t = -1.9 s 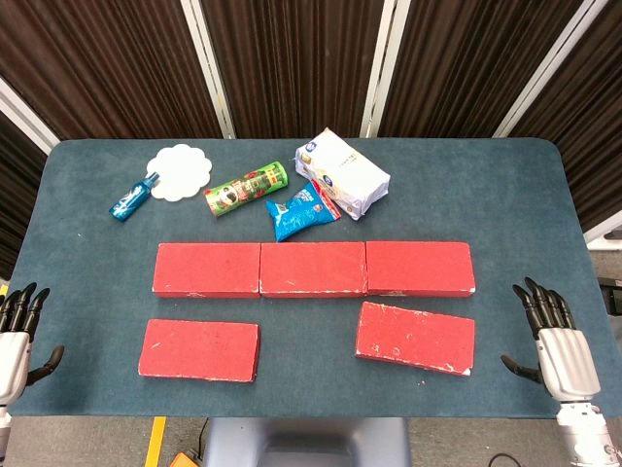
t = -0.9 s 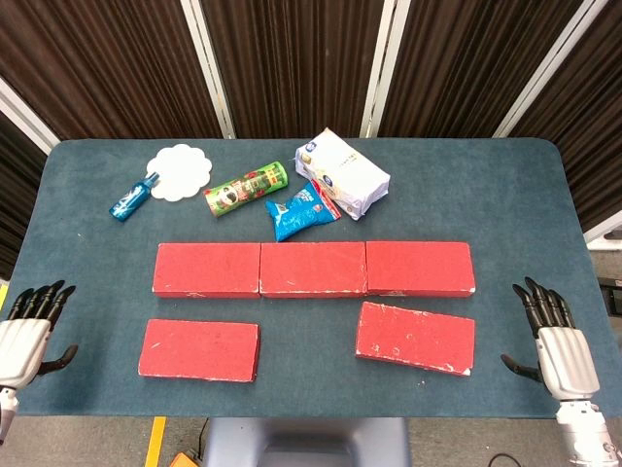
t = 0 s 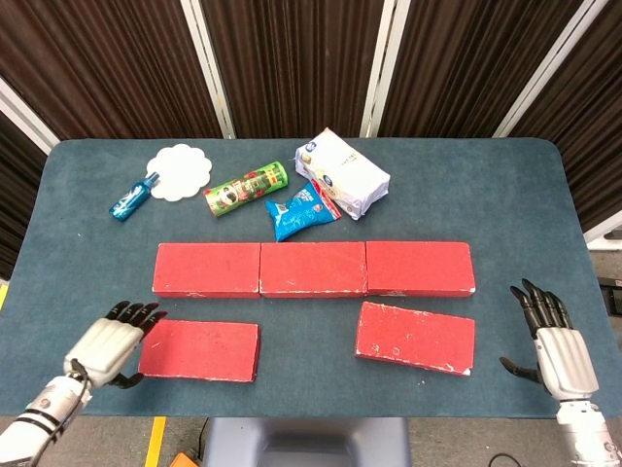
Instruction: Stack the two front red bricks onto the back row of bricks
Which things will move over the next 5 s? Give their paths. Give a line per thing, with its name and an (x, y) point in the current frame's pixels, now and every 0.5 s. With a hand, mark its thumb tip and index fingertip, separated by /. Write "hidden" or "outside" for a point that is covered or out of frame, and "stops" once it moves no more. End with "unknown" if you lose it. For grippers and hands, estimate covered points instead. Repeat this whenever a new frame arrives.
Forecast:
red brick: (199, 350) (199, 350) (199, 350) (199, 350) (199, 350) (200, 348) (202, 349) (202, 351) (202, 349) (200, 345) (184, 340)
left robot hand: (142, 375)/(165, 313) (173, 381)/(194, 321) (183, 381)/(202, 320) (192, 388)/(211, 323) (199, 391)/(219, 324) (204, 388)/(226, 321) (207, 386)/(230, 320) (209, 385)/(231, 320) (208, 381)/(229, 317) (205, 378)/(225, 313) (191, 372)/(209, 306)

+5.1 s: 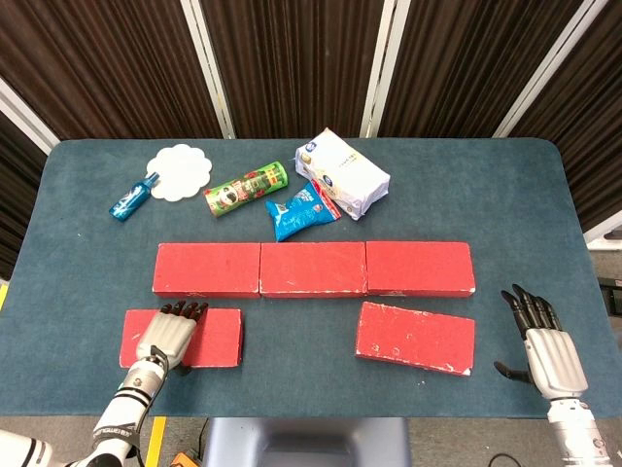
red brick: (181, 339) (186, 309) (214, 287) (245, 272) (255, 265) (261, 264) stops
left robot hand: (189, 371)/(206, 305) (192, 343)/(209, 273) (223, 320)/(239, 252) (253, 303)/(271, 241) (267, 295)/(278, 233) (274, 294)/(282, 230) stops
right robot hand: (495, 363)/(502, 292) (497, 362)/(504, 290) (498, 360)/(505, 289) (504, 359)/(515, 287) stops

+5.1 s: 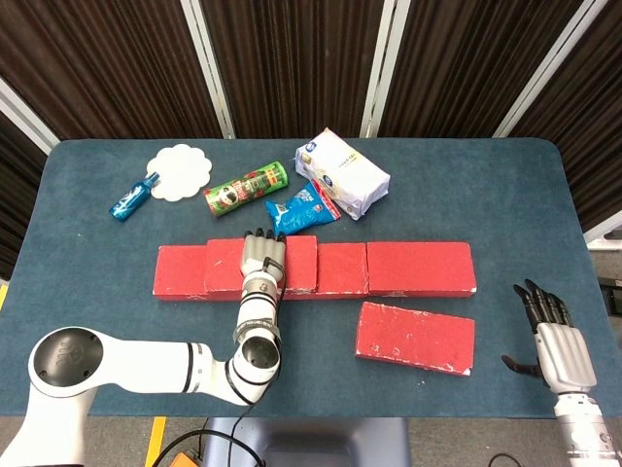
left robot hand: (275, 296)/(282, 233) (275, 296)/(282, 233) (276, 297)/(283, 234) (276, 296)/(280, 233) (275, 296)/(280, 233) (276, 296)/(281, 233) (276, 296)/(280, 232) (276, 297)/(279, 233) (278, 297)/(282, 232) (281, 285)/(292, 215) (209, 229)/(208, 155)

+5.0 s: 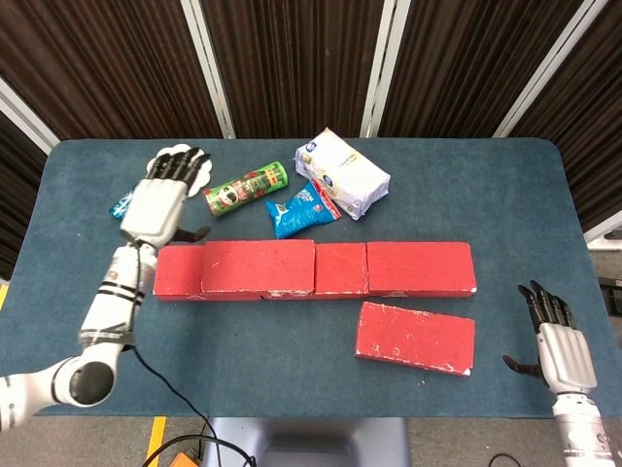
chipped red brick: (415, 338) (415, 338) (415, 338) (415, 338) (415, 338) (414, 337) (413, 335) (410, 327) (412, 297) (411, 258) (393, 260)
left robot hand: (209, 229)/(208, 155) (85, 303)/(72, 233) (57, 350)/(37, 285) (59, 359)/(39, 296) (63, 361)/(43, 298) (62, 361)/(42, 298) stops
right robot hand: (503, 357)/(519, 286) (498, 360)/(509, 289) (456, 369)/(456, 296) (421, 385)/(412, 315) (429, 373)/(423, 302) (418, 370)/(412, 302) (414, 367)/(408, 302) (412, 361)/(403, 297) (417, 332)/(402, 264) (413, 291)/(399, 226) (398, 290)/(380, 229)

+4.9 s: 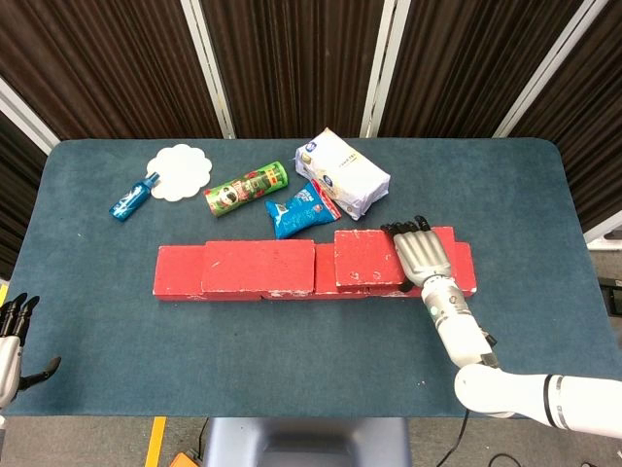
chipped red brick: (395, 259) (387, 267) (381, 264) (376, 264) (373, 265) (371, 266) stops
right robot hand: (400, 289)/(381, 228) (391, 296)/(374, 235) (385, 294)/(369, 233) (381, 293)/(364, 233) (378, 293)/(361, 234) (376, 294)/(359, 234) stops

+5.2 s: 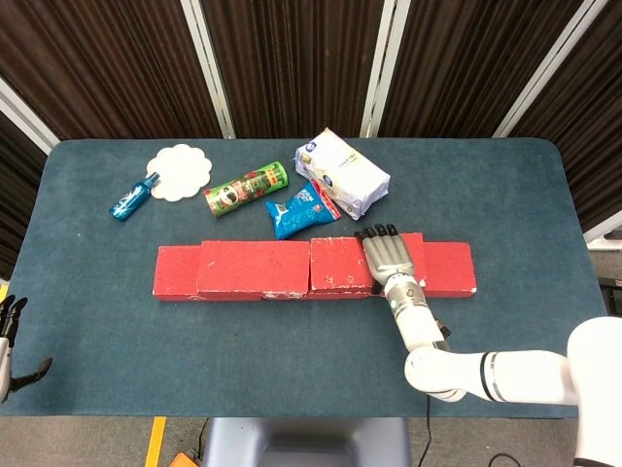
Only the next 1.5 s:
right robot hand: (373, 292)/(355, 233) (370, 292)/(353, 231) (379, 290)/(361, 226) (396, 287)/(378, 218)

